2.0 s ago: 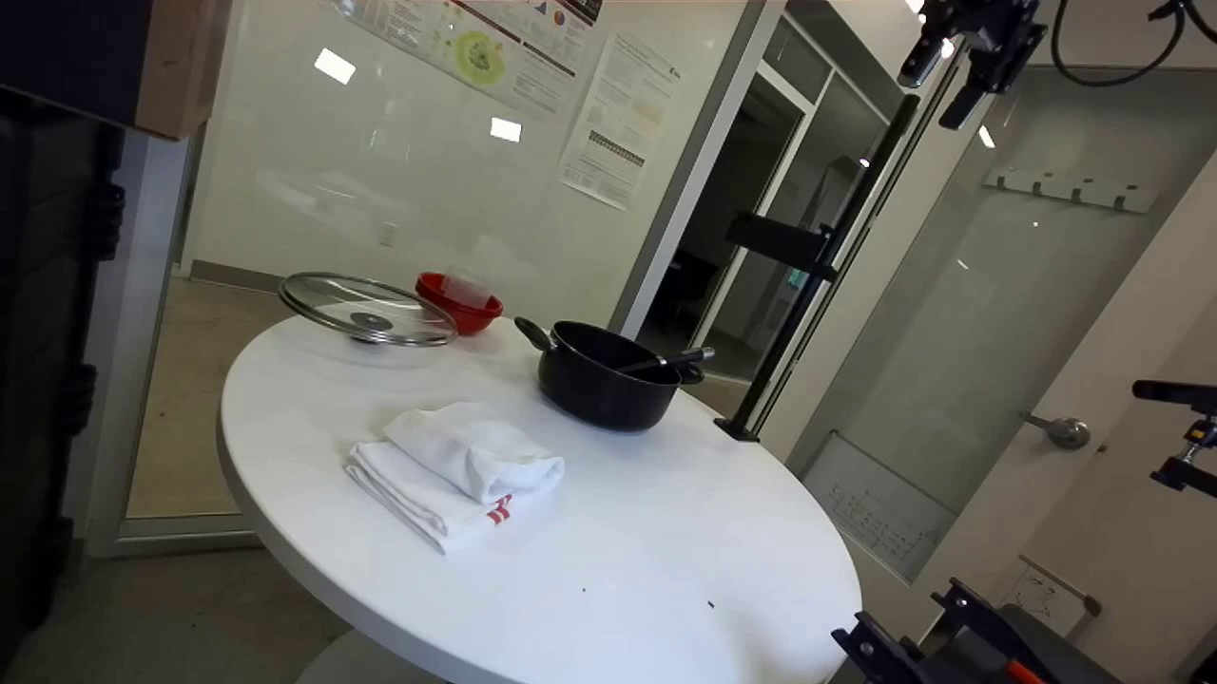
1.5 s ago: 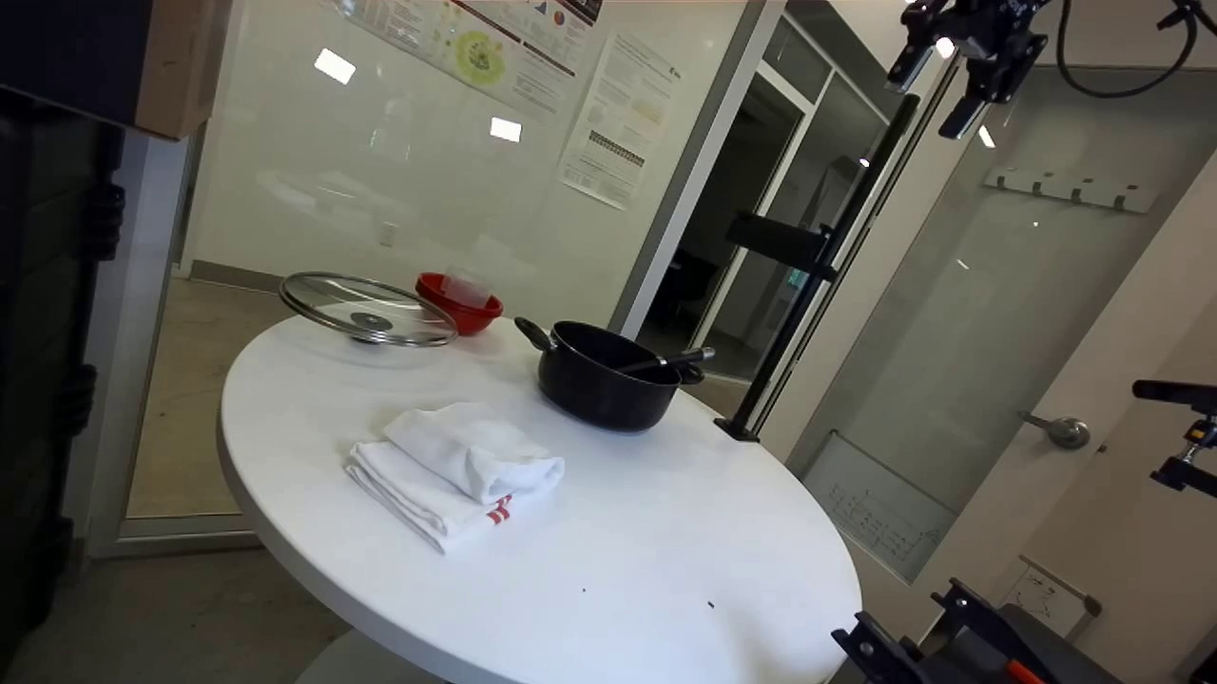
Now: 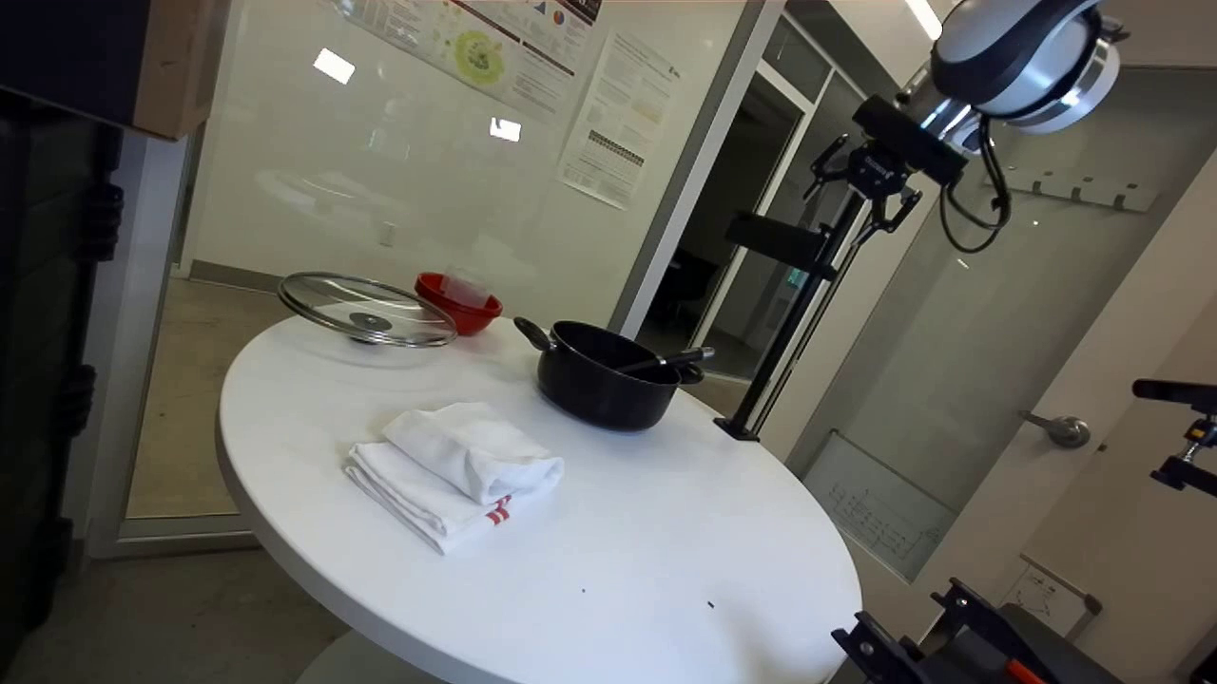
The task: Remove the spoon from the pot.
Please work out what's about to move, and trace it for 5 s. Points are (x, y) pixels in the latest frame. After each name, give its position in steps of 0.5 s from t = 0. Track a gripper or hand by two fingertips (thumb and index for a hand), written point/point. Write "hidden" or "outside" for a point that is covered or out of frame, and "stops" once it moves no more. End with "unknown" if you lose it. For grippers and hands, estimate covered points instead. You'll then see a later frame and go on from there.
black serving spoon: (646, 371) (646, 371) (646, 371) (646, 371) (646, 371) (646, 371) (646, 371) (646, 369) (637, 349) (629, 330) (637, 282)
gripper: (850, 241)/(805, 205) (838, 249)/(796, 214) (826, 267)/(792, 234) (764, 296)/(734, 271) (740, 340)/(712, 320) (739, 355)/(710, 338) (725, 355)/(694, 338) (713, 363)/(681, 346) (702, 363)/(683, 353) (687, 330)/(675, 323) (706, 249)/(695, 240)

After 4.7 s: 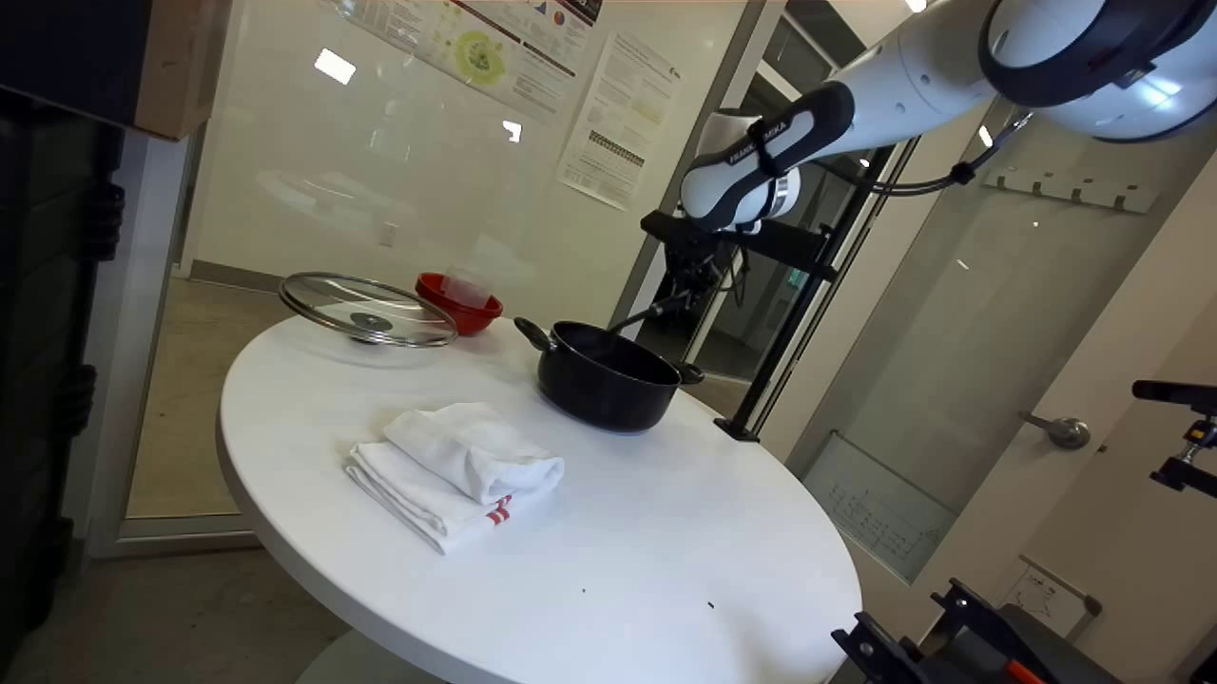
black serving spoon: (626, 323) (645, 272) (667, 241) (717, 311) (737, 361) (731, 391) (710, 420) (666, 444) (670, 432) (672, 426) (667, 452)
red cup: hidden hidden hidden hidden hidden hidden hidden (1137, 471) (960, 444) (836, 429) (930, 469)
human hand on the left: outside outside outside outside outside outside outside (1178, 456)/(1171, 477) (993, 429)/(985, 449) (862, 414)/(855, 434) (946, 448)/(946, 464)
human hand on the right: outside outside outside outside outside outside outside outside outside (1174, 584)/(1174, 600) (1127, 567)/(1117, 593)
gripper: (687, 308)/(676, 300) (715, 222)/(703, 213) (730, 236)/(715, 227) (786, 302)/(770, 295) (808, 328)/(793, 319) (804, 349)/(788, 341) (794, 386)/(778, 377) (752, 426)/(736, 416) (743, 446)/(727, 436) (758, 445)/(743, 436) (743, 460)/(727, 452)

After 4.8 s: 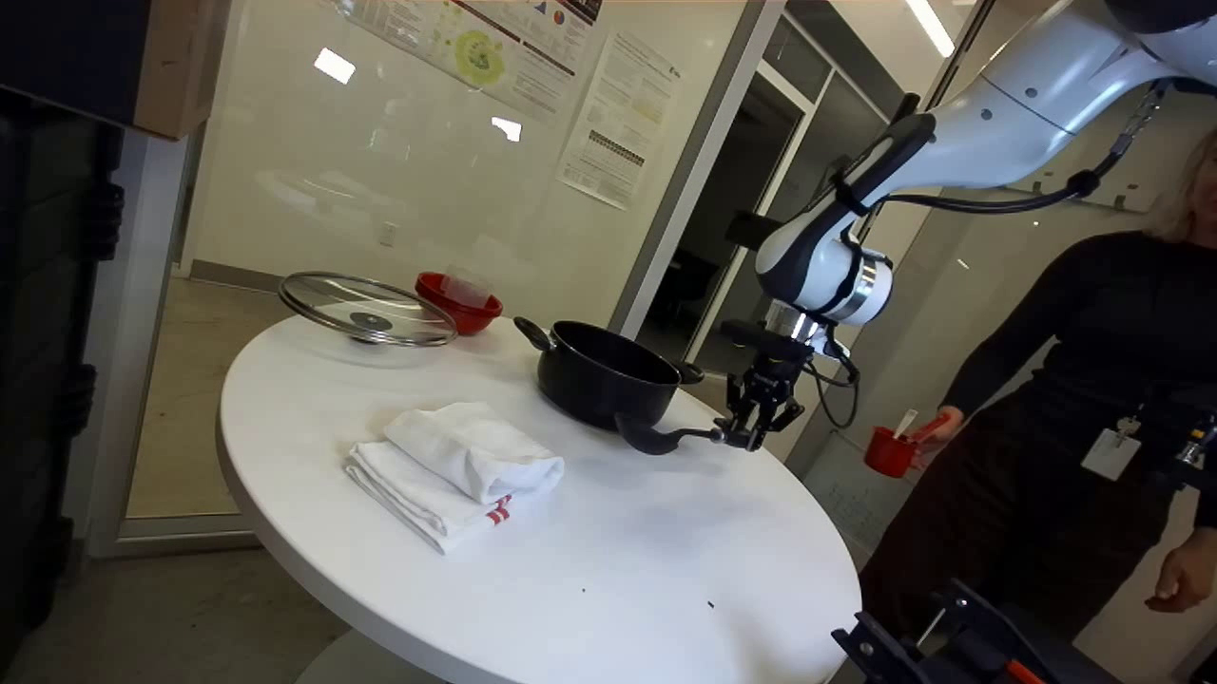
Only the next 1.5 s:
black serving spoon: (669, 437) (664, 471) stops
red cup: (892, 452) (981, 492) (979, 488) (976, 483)
human hand on the left: (915, 435)/(911, 452) (987, 465)/(993, 479) stops
human hand on the right: (1160, 591)/(1147, 604) (1087, 540)/(1083, 580) (1141, 610)/(1158, 623) (1162, 614)/(1170, 630)
gripper: (751, 451)/(735, 442) (736, 474)/(720, 466) (747, 477)/(710, 458) (750, 423)/(706, 400)

